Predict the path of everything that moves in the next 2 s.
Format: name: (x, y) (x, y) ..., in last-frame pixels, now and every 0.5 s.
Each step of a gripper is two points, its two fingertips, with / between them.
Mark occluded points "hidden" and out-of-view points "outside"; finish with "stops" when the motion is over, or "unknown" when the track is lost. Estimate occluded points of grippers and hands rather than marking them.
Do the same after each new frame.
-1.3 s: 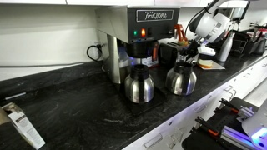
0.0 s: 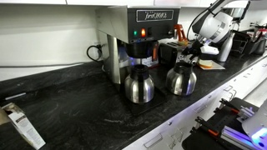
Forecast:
gripper: (190, 60)/(182, 59) (190, 60)/(182, 59) (196, 59)/(187, 59) (202, 61)/(193, 62) (202, 61)/(193, 62)

